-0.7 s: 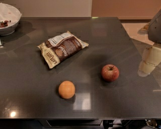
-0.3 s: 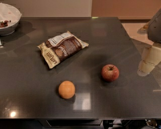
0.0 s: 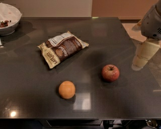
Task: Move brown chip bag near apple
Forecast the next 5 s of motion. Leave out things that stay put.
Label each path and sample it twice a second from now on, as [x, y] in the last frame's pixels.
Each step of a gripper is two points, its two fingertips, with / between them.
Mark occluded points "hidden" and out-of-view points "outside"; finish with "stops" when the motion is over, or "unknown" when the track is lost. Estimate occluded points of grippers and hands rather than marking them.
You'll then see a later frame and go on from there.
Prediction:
brown chip bag: [62, 49] [62, 49] [62, 49] [62, 49] [62, 49] [62, 49] [62, 49] [62, 49] [62, 48] [65, 48] [72, 50]
robot gripper: [135, 69]/[133, 29] [121, 60]/[121, 25] [107, 54]/[109, 24] [95, 51]/[99, 25] [86, 51]/[90, 29] [82, 55]/[83, 33] [77, 57]/[78, 36] [76, 52]/[77, 38] [77, 48]/[78, 40] [80, 45]/[81, 41] [87, 44]/[87, 41]

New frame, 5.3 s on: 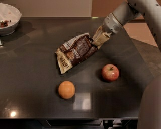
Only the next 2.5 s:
brown chip bag: [77, 51] [85, 50] [93, 49] [100, 49] [104, 49] [105, 51]
robot gripper: [93, 44]/[93, 40] [101, 43]/[101, 39] [109, 42]/[109, 38] [116, 41]/[116, 37] [120, 41]/[120, 37] [121, 42]/[121, 39]

